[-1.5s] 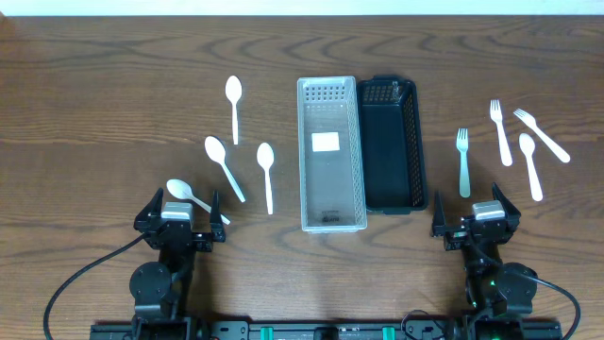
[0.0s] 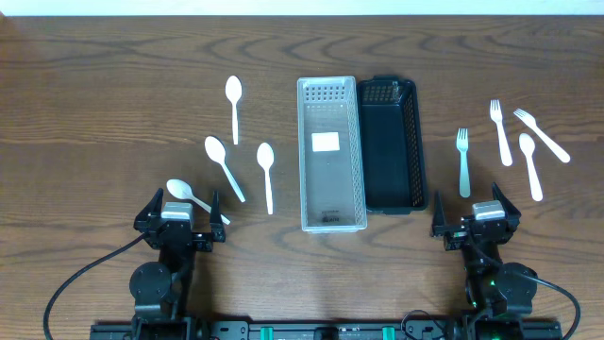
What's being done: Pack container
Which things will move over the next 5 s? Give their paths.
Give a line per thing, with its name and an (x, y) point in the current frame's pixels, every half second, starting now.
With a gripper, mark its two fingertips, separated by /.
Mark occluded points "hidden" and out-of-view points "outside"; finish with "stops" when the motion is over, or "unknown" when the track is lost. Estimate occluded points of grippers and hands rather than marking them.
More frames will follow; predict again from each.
robot's right gripper: (437, 191)/(491, 184) (446, 182)/(503, 176) (482, 169)/(547, 169) (488, 121)/(550, 116) (474, 148)/(523, 153) (473, 141)/(520, 145) (460, 147)/(507, 147) (446, 151)/(490, 154) (440, 157)/(482, 161) (453, 157)/(474, 160) (464, 159)/(466, 159)

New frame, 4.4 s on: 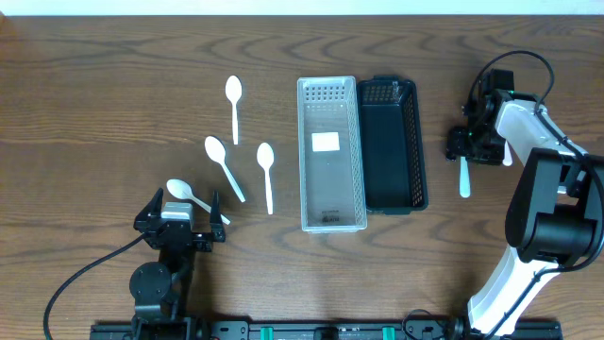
mint green plastic fork: (463, 162) (465, 162) (484, 124) (445, 126) (406, 128) (387, 147) stops
robot's right gripper: (450, 157)/(477, 160) (464, 158)/(466, 158) (481, 113)/(483, 113) (402, 90)/(405, 90) (382, 113)/(387, 113) (370, 127)/(412, 126) (452, 93)/(500, 85) (483, 119)/(526, 116) (473, 132)/(513, 130) stops

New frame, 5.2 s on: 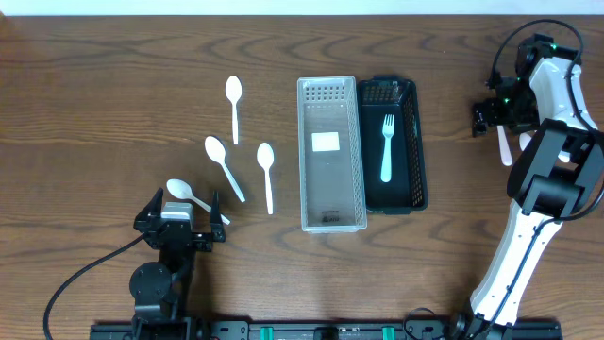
white plastic fork: (501, 132) (500, 122) (497, 105) (427, 85) (398, 102) (396, 142) stops
robot's right gripper: (475, 135)/(513, 133) (494, 136)/(495, 136) (495, 100)/(496, 100) (415, 67)/(419, 67) (387, 107)/(395, 107) (378, 108)/(423, 109) (494, 128)/(542, 133) (516, 167)/(564, 171) (515, 155)/(559, 156) (506, 165)/(548, 165) (517, 165)/(540, 165)

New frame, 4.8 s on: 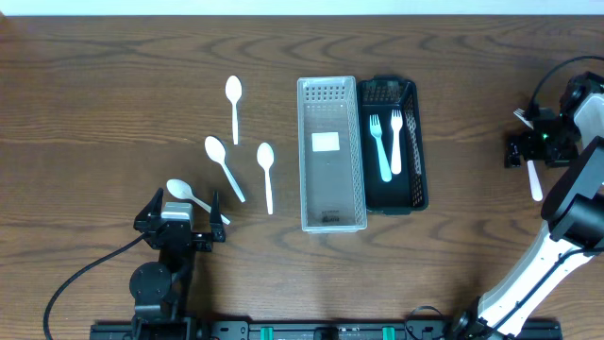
white plastic spoon: (531, 166) (528, 167) (540, 123) (453, 86) (412, 96) (395, 124) (389, 136) stops
robot's right gripper: (507, 165)/(549, 166) (528, 165)/(530, 165) (540, 110)/(541, 111) (450, 70)/(450, 70) (405, 88)/(405, 88) (380, 107)/(426, 109) (481, 89)/(531, 74) (557, 94)/outside (547, 116)/(589, 107) (526, 136)/(563, 128) (521, 138)/(559, 129)

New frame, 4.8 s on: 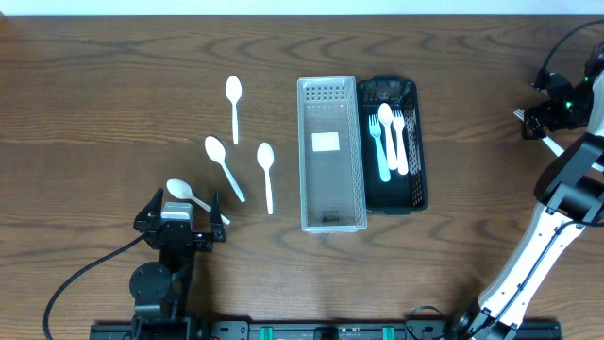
white plastic fork: (543, 135) (543, 135) (539, 134) (535, 133) (503, 112) (456, 86) (421, 113) (383, 167) (393, 175) stops
robot's right gripper: (526, 136)/(564, 126) (519, 141)/(556, 131) (524, 140)/(555, 133) (538, 133)/(539, 133) (522, 73)/(525, 72) (448, 83)/(450, 82) (414, 101)/(417, 101) (382, 129)/(404, 129) (431, 90)/(481, 92) (538, 111)/(595, 125) (529, 116)/(580, 132)

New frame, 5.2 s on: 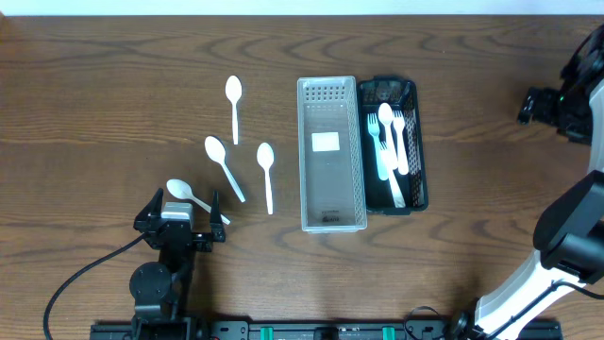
robot's left gripper: (163, 191)/(214, 193) (159, 186)/(211, 188) (154, 176)/(207, 178) (151, 149)/(201, 144) (158, 197)/(195, 168) (162, 207)/(182, 166) (168, 215)/(192, 177) (176, 222)/(199, 186) (179, 217)/(202, 181) stops
robot's right gripper: (521, 123)/(569, 139) (513, 134)/(560, 150) stops

